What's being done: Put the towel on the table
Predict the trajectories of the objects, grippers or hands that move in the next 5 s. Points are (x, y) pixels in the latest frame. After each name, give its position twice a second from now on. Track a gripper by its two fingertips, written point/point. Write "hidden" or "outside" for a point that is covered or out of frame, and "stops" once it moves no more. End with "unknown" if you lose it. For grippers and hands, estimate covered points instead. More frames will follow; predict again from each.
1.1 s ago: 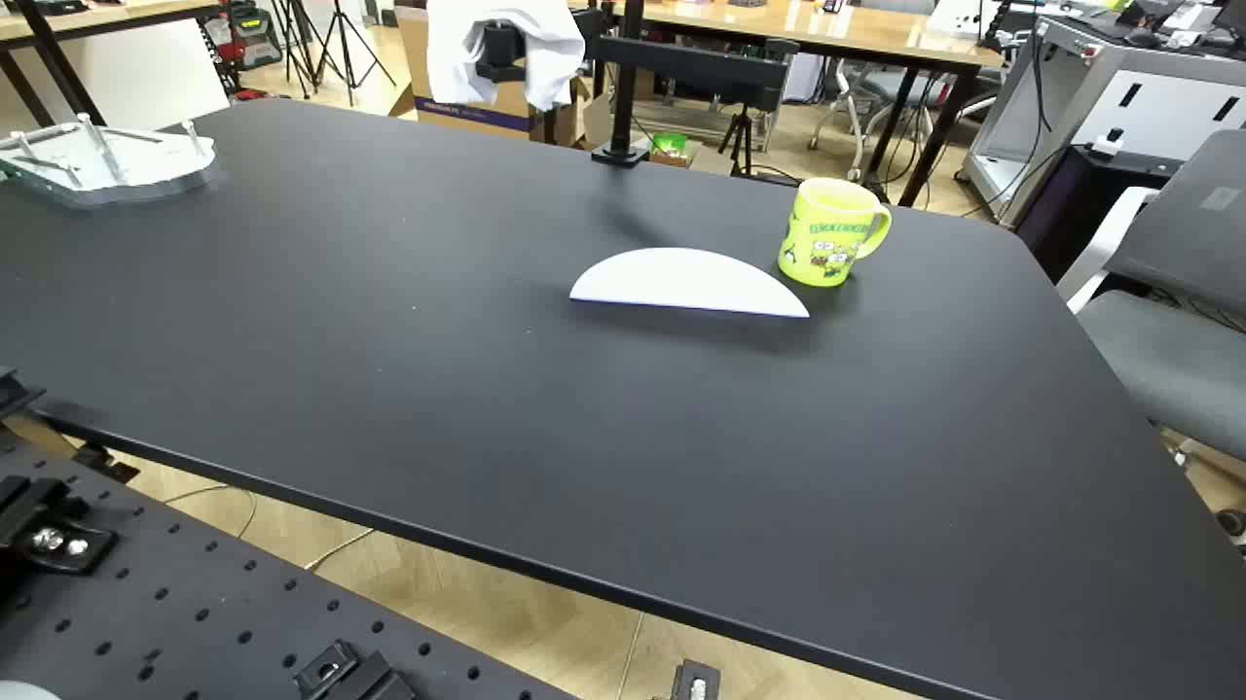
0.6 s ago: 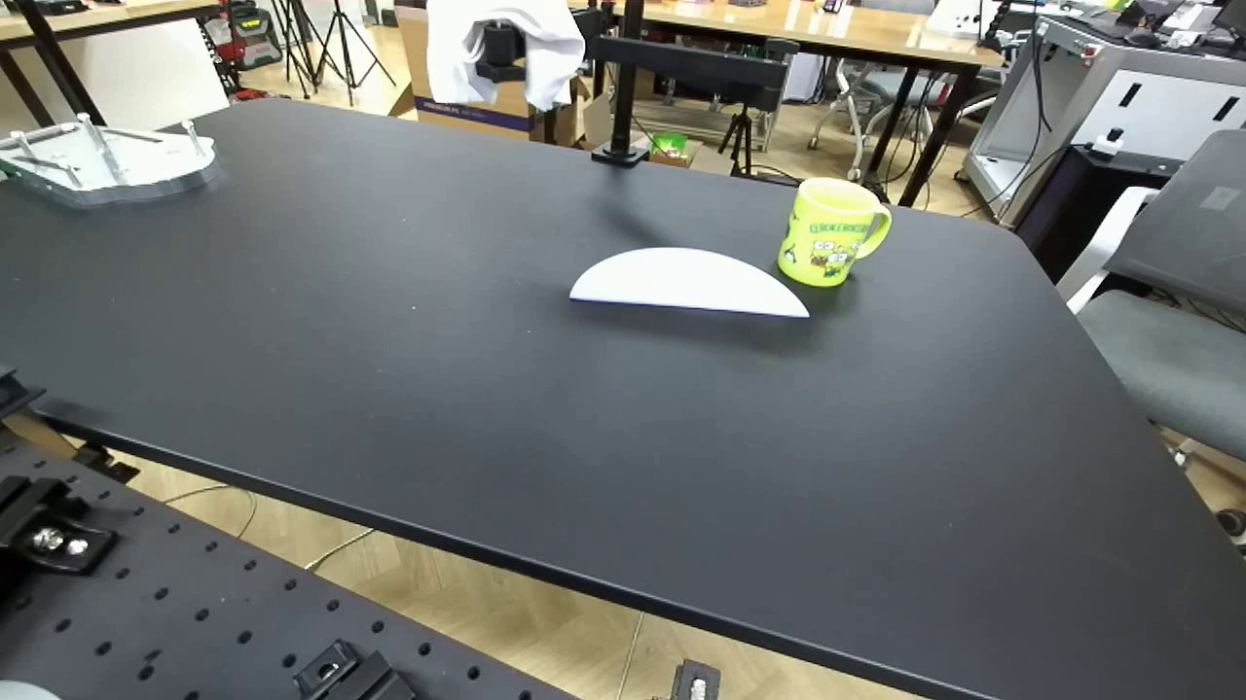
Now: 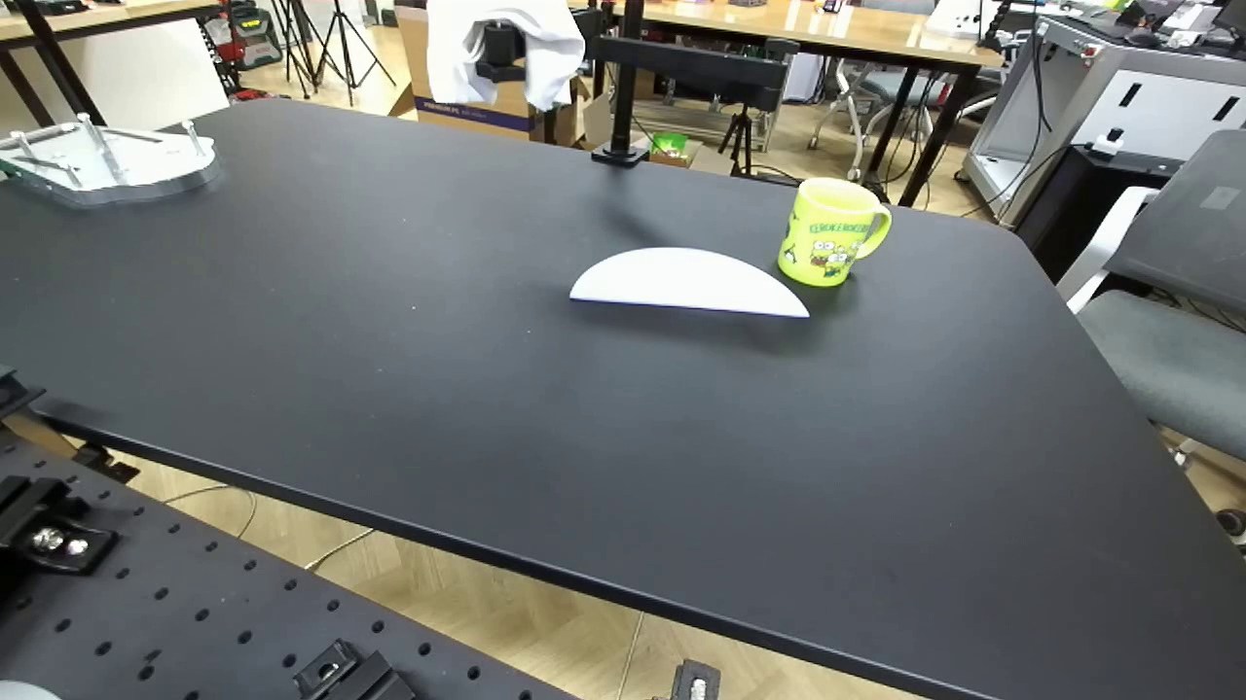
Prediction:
white towel: (502, 47) (502, 47) (502, 47) (502, 47) (502, 47) (503, 44) (503, 38) (504, 33) (517, 7) (511, 9) (506, 31)

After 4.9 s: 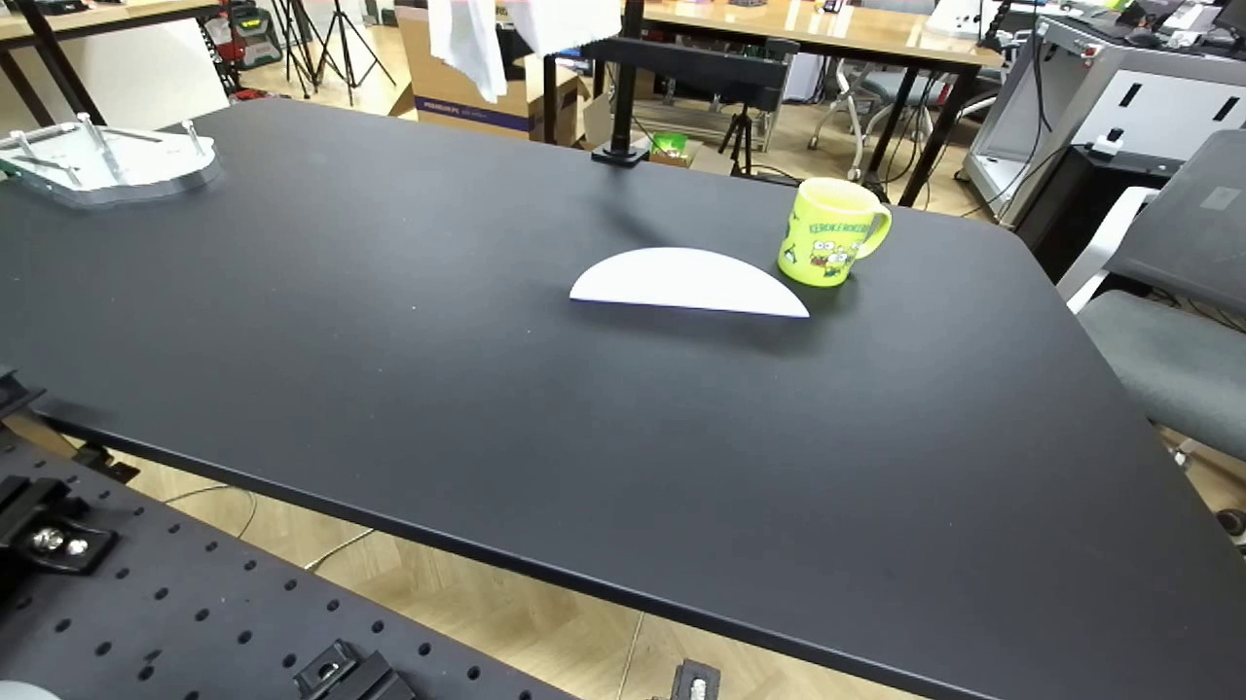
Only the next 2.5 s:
white towel: (516, 23) (445, 78) (464, 143) (425, 181) (376, 215) (350, 233)
black robot gripper: outside outside (417, 84)/(430, 78) (382, 110)/(408, 103) (342, 140)/(383, 132) (321, 156)/(370, 148)

